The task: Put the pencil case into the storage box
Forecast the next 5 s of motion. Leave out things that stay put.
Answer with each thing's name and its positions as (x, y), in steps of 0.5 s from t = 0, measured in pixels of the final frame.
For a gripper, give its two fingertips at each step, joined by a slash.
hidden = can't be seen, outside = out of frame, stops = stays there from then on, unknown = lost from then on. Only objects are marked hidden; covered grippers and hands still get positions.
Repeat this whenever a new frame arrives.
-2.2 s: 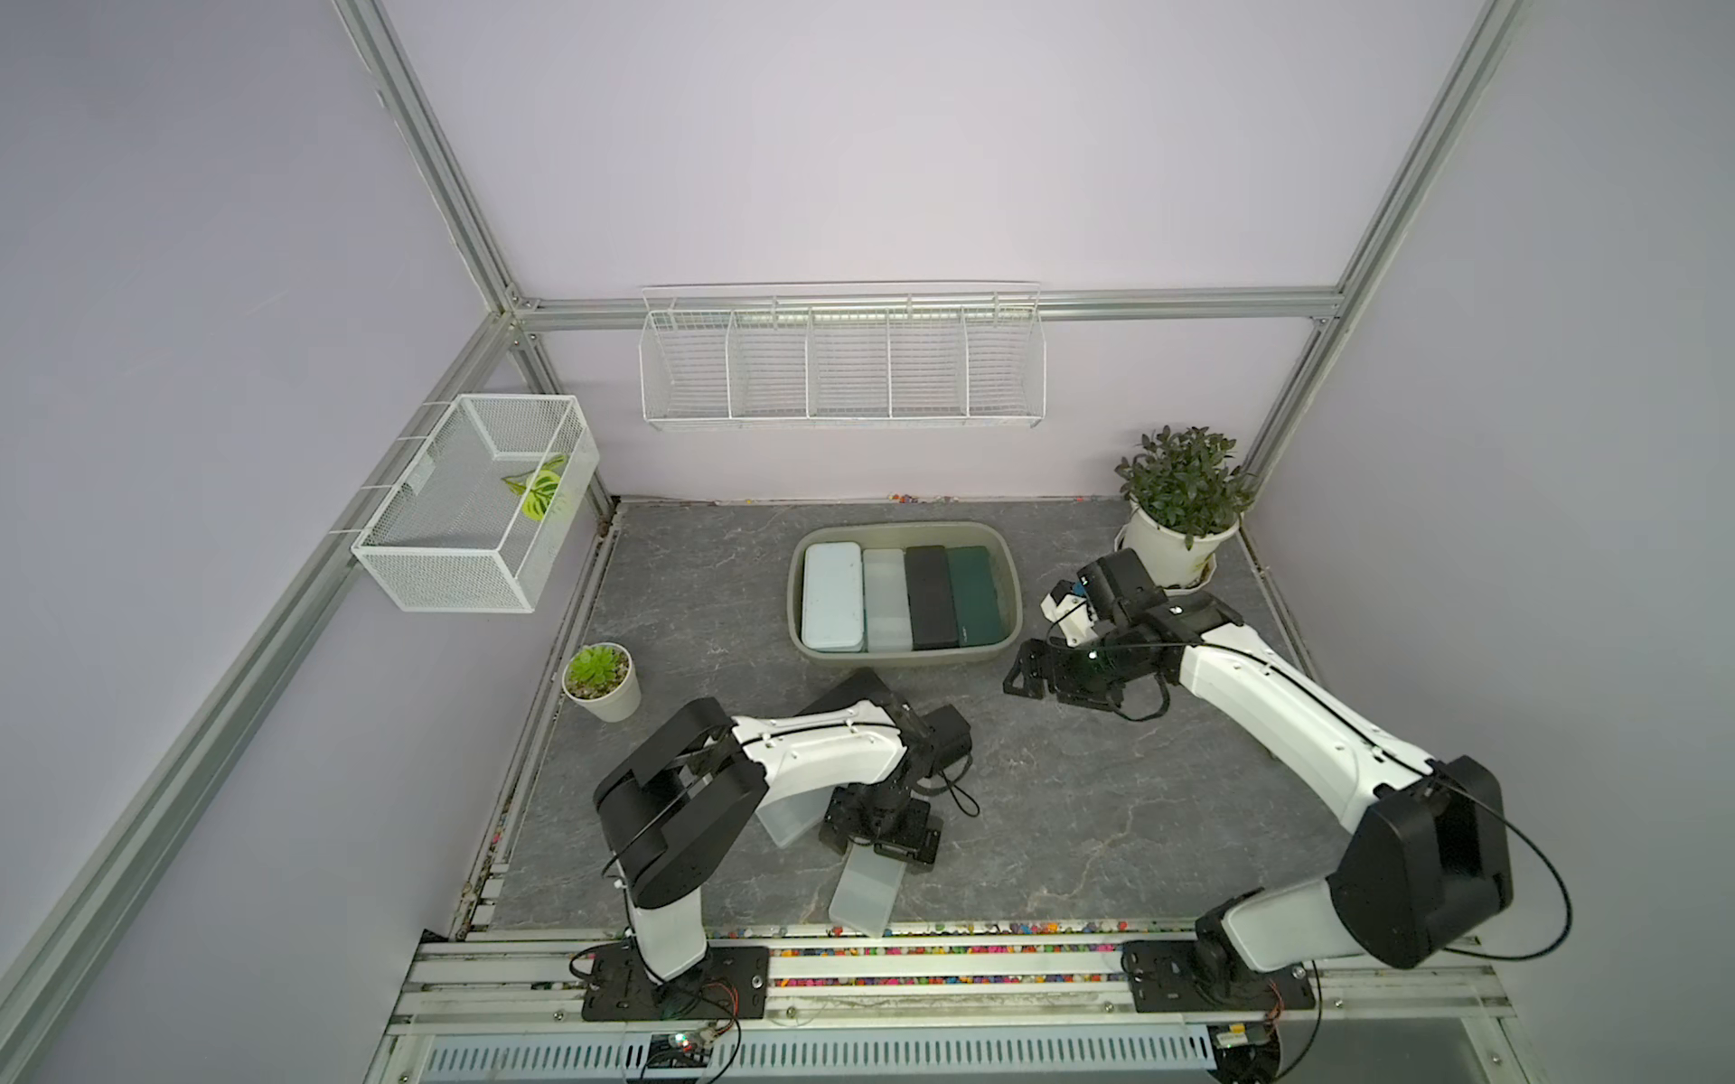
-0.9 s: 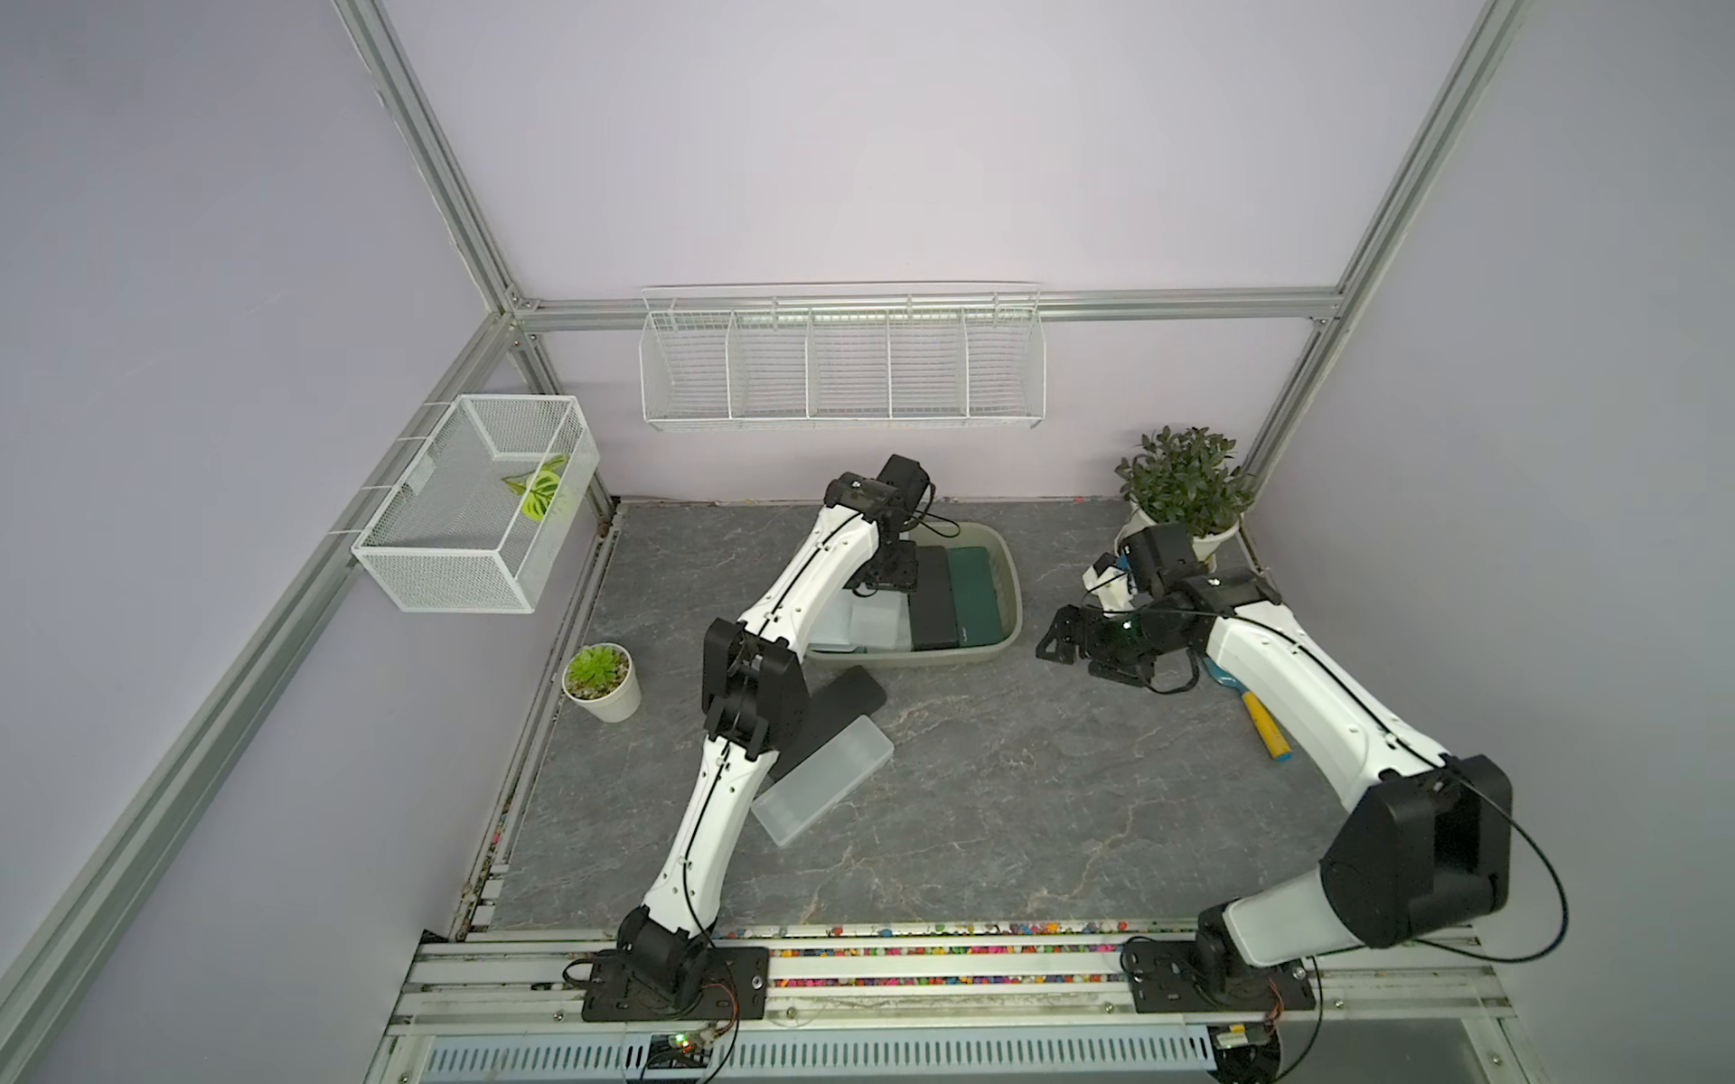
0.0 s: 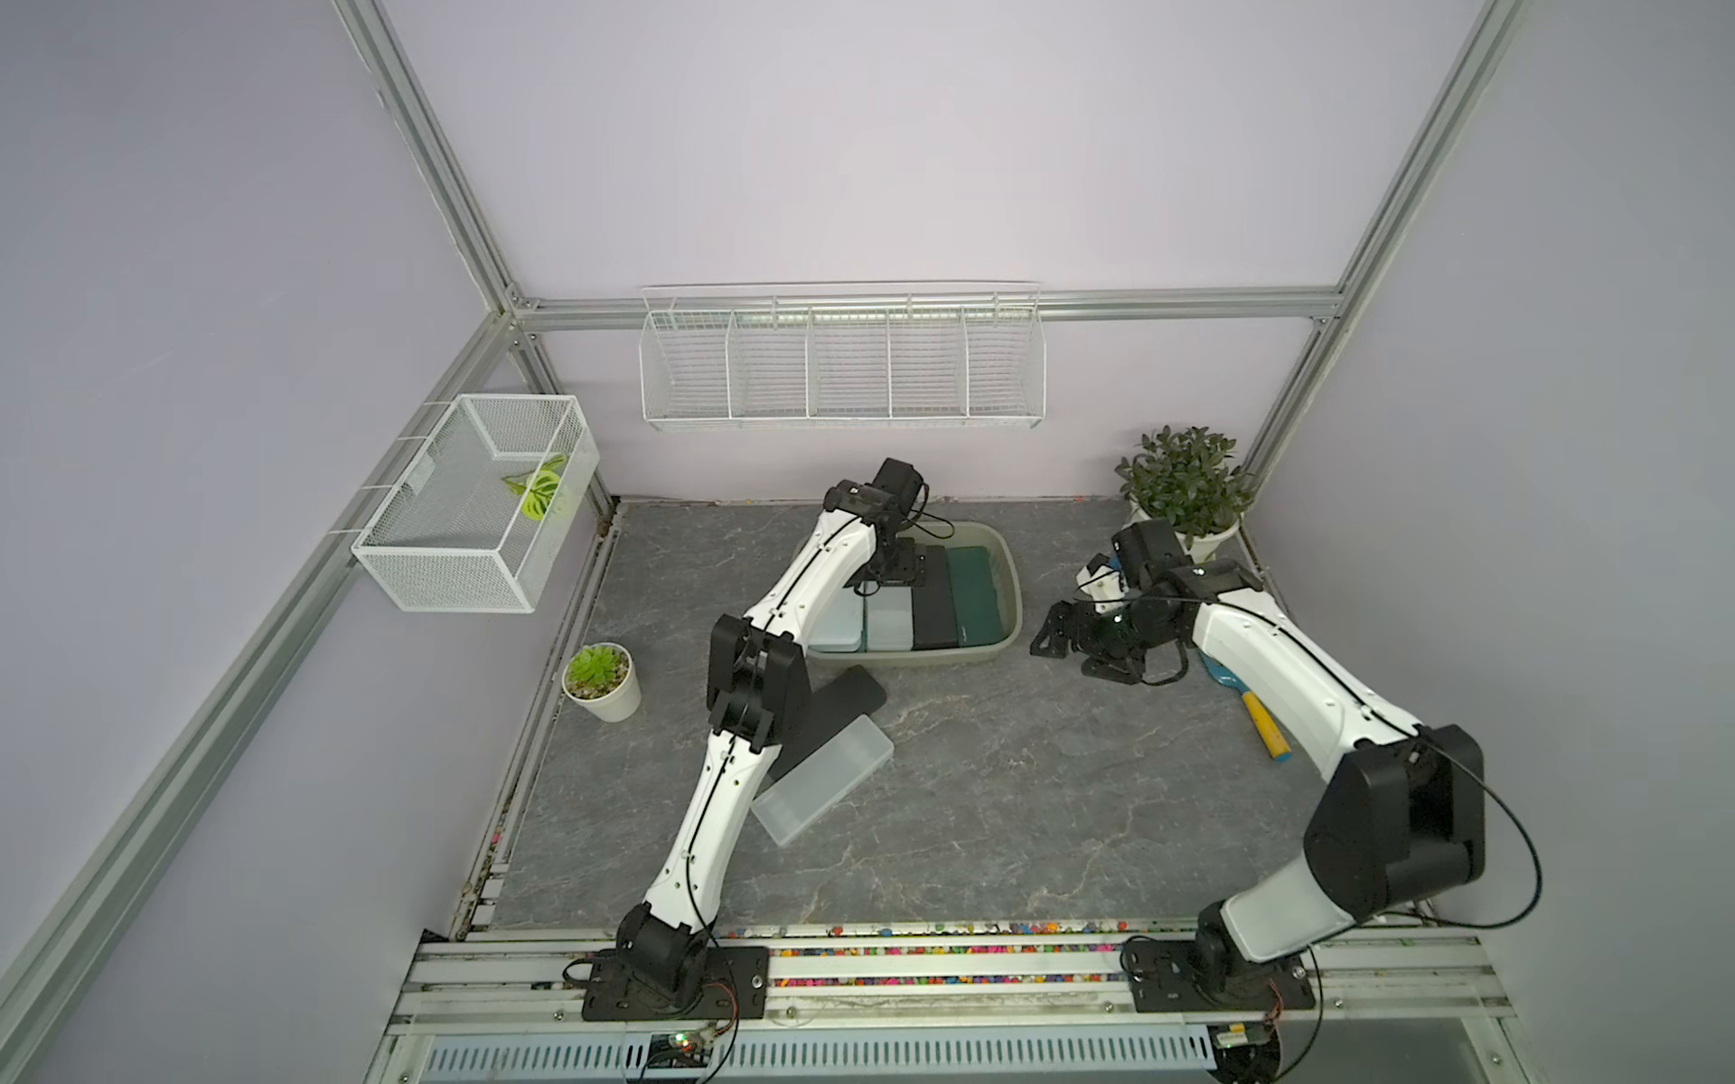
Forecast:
translucent pencil case: (821, 780) (821, 780) (821, 780) (824, 781) (840, 786) (867, 786) (938, 762) (941, 759) (945, 757) (957, 752) (960, 612)
left gripper: (862, 580)/(919, 580) (821, 583)/(878, 585) (735, 770)/(821, 764) (751, 787)/(840, 779) (770, 797)/(859, 791) (811, 783)/(892, 775) (884, 762)/(965, 756) (838, 637)/(851, 680) (767, 627)/(777, 671) (765, 628)/(776, 670) (775, 611)/(784, 650)
right gripper: (1033, 653)/(1052, 610) (1033, 656)/(1055, 612) (1033, 688)/(1057, 645) (1041, 694)/(1063, 651) (1044, 699)/(1068, 656) (1046, 705)/(1071, 661) (1027, 721)/(1049, 677) (969, 751)/(975, 703) (924, 762)/(982, 744) (929, 757)/(991, 741) (934, 619)/(990, 609)

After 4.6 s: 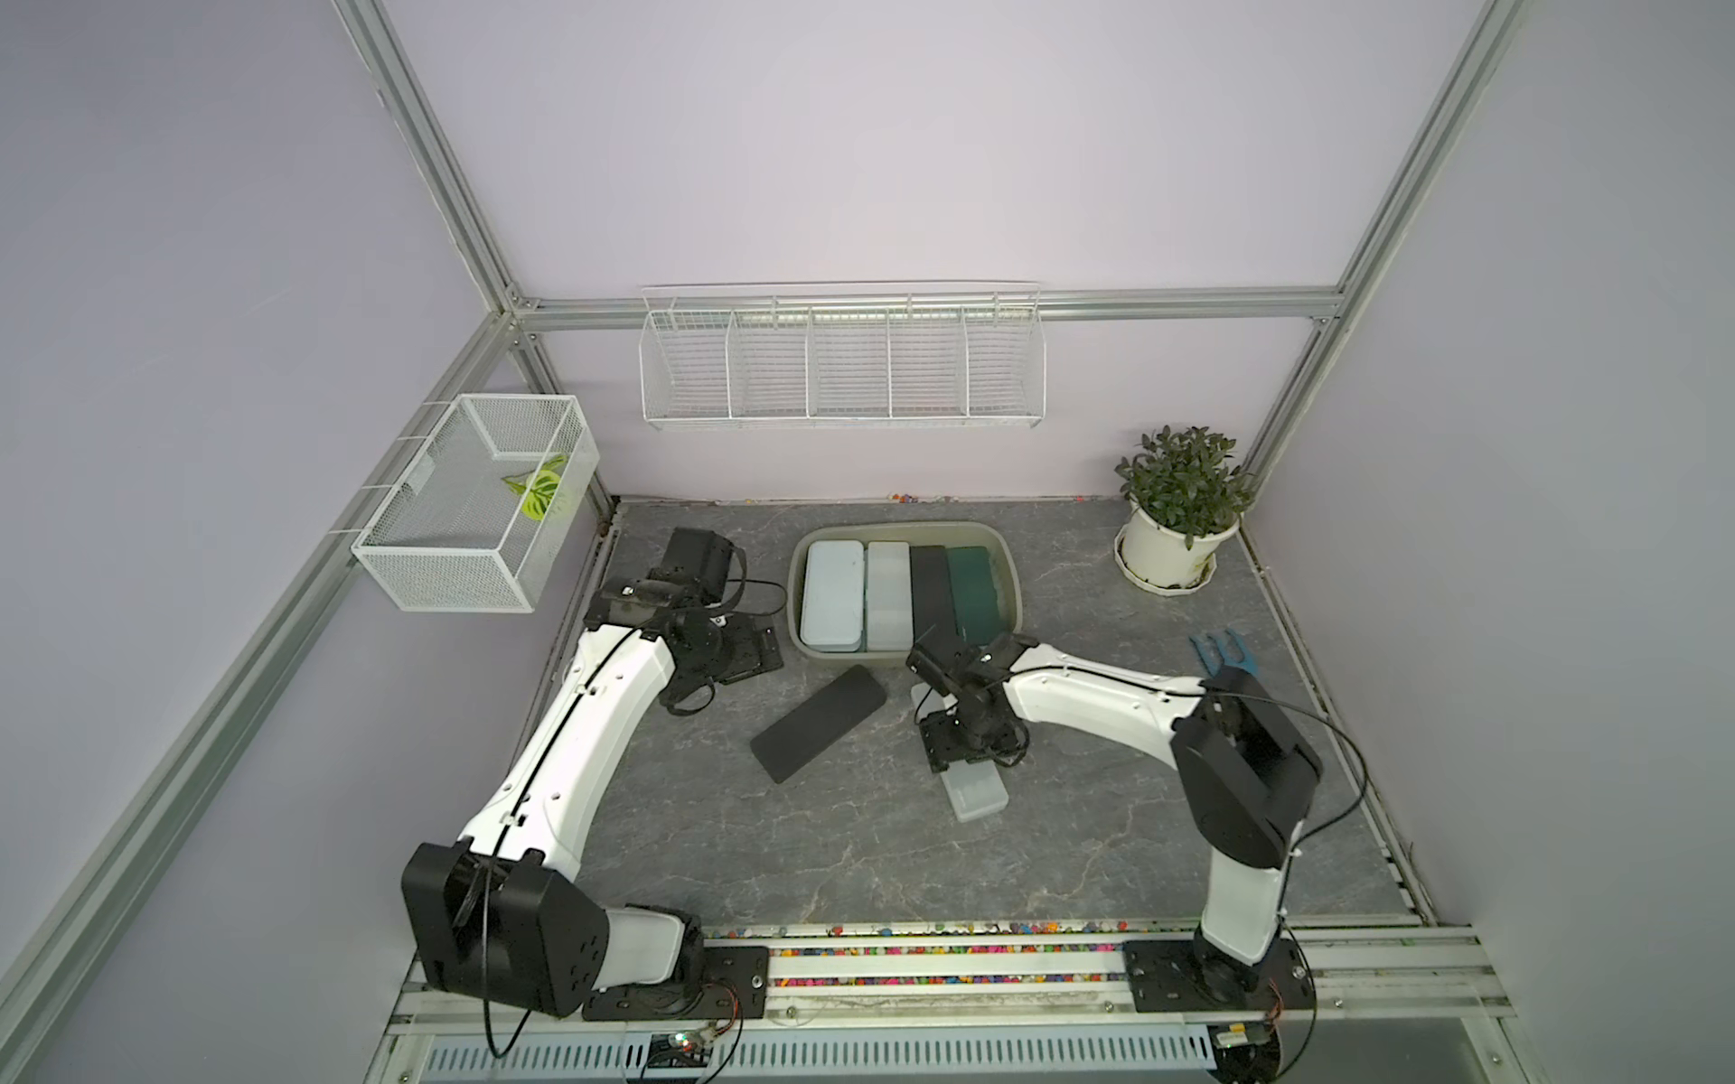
translucent pencil case: (960, 751) (960, 577) (940, 566) (927, 589) (924, 593) (924, 593) (924, 593) (924, 593) hidden hidden (924, 593)
black pencil case: (819, 724) (819, 724) (819, 724) (819, 724) (819, 724) (819, 724) (819, 724) (822, 725) (867, 695) (938, 631) (979, 588)
left gripper: (764, 629)/(775, 669) (778, 607)/(786, 645) (770, 600)/(779, 638) (759, 593)/(773, 631) (761, 603)/(782, 636) (772, 663)/(827, 675) (805, 687)/(845, 713) (824, 695)/(861, 723) (867, 661)/(903, 691) (927, 593)/(965, 620) (954, 569)/(1009, 572)
right gripper: (930, 756)/(992, 740) (935, 585)/(989, 577) (918, 566)/(970, 564) (904, 578)/(957, 576) (910, 577)/(960, 571) (974, 565)/(978, 529) (1004, 612)/(1007, 571) (1013, 629)/(1017, 586) (1030, 640)/(1035, 596) (1055, 645)/(1065, 602) (1057, 656)/(1071, 612)

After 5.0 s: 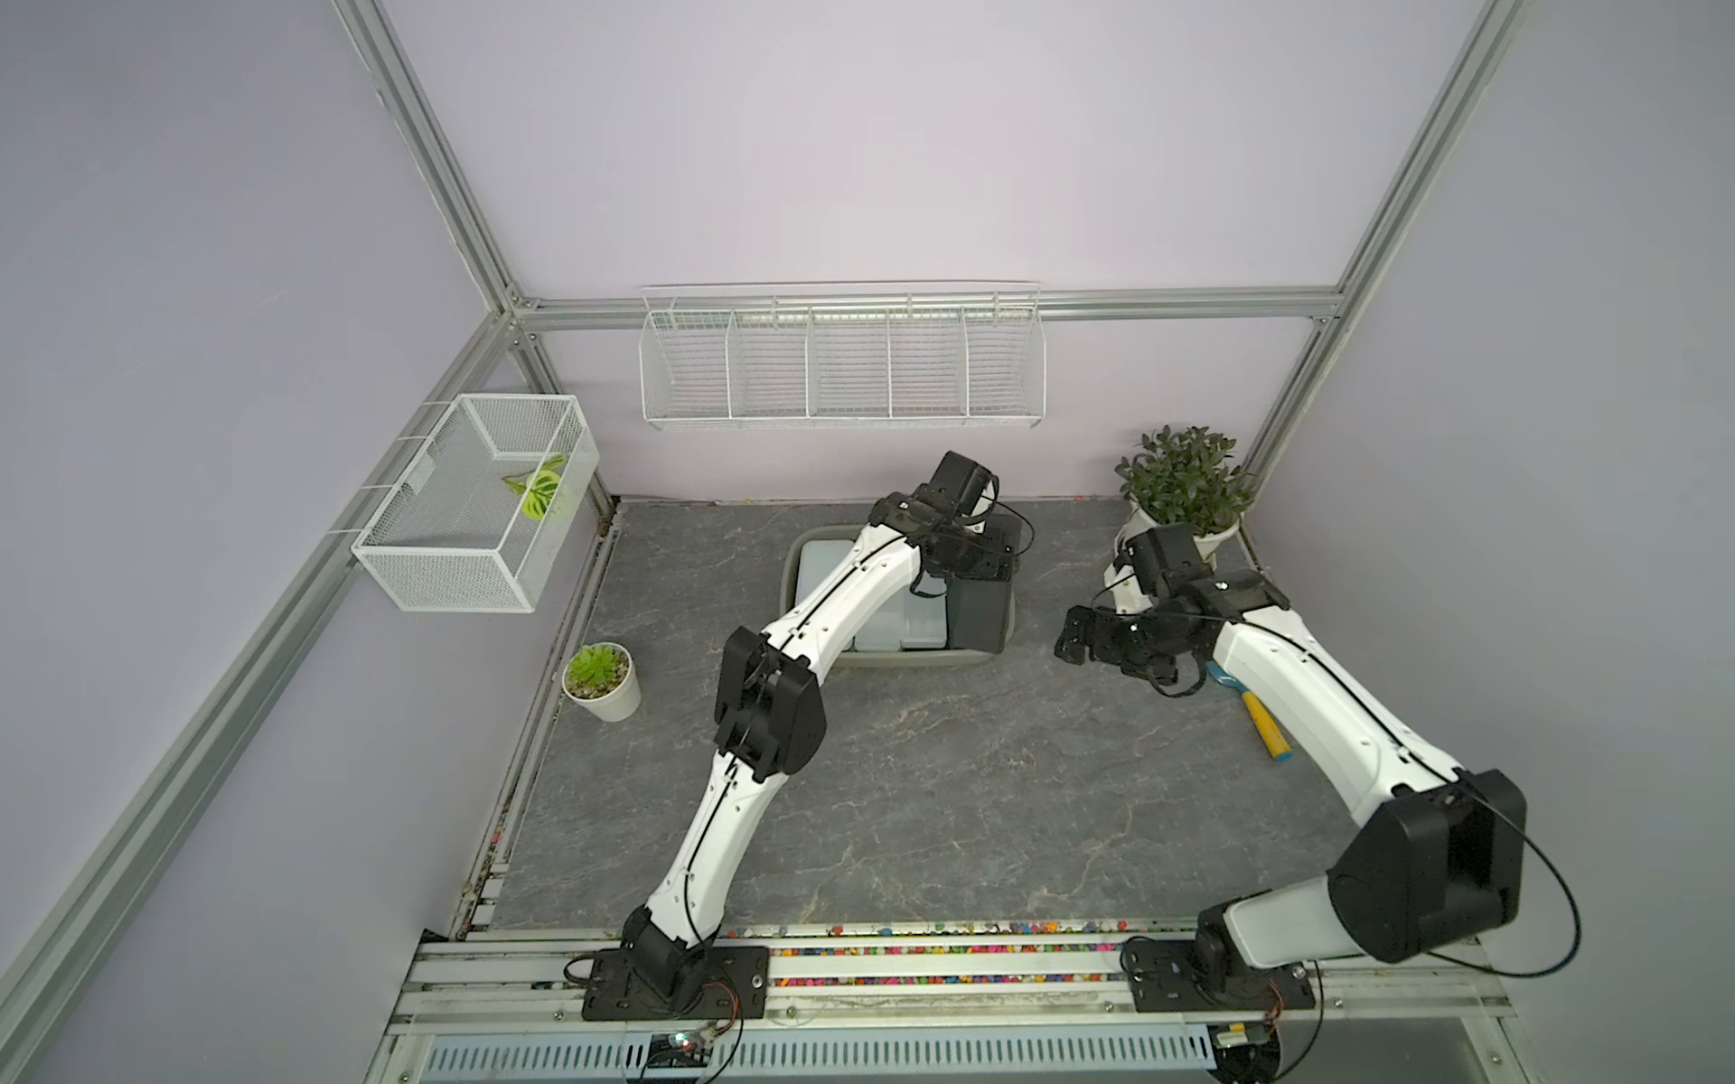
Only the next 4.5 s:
left gripper: (954, 569)/(1009, 572) (951, 566)/(1006, 569) (937, 564)/(994, 567) (905, 531)/(957, 534) (737, 572)/(775, 575) (676, 615)/(711, 614) (675, 640)/(710, 633) stops
right gripper: (1057, 656)/(1071, 612) (1057, 667)/(1074, 623) (1057, 671)/(1074, 628) (1074, 660)/(1085, 617) (1122, 674)/(1129, 633) stops

